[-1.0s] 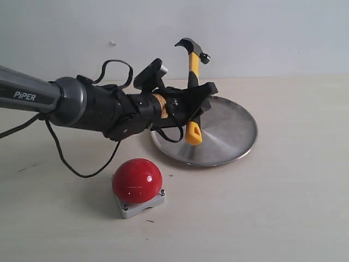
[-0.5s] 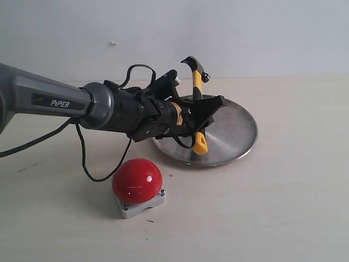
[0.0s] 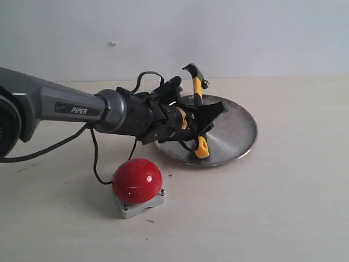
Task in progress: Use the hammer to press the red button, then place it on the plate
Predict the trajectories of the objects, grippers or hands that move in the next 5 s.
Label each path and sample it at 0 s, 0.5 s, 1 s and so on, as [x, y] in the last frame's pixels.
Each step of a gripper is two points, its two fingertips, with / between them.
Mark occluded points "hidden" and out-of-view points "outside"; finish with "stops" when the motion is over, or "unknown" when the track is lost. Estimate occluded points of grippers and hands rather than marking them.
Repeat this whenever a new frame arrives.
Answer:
yellow and black hammer: [199, 110] [197, 112] [196, 113] [195, 114] [205, 121] stops
robot's left gripper: [203, 129]/[212, 124] [201, 131]/[210, 126] [200, 132]/[209, 127] [198, 133]/[208, 128] [196, 126]/[213, 119] [209, 86]/[210, 86] [158, 11]/[158, 11] outside outside outside outside

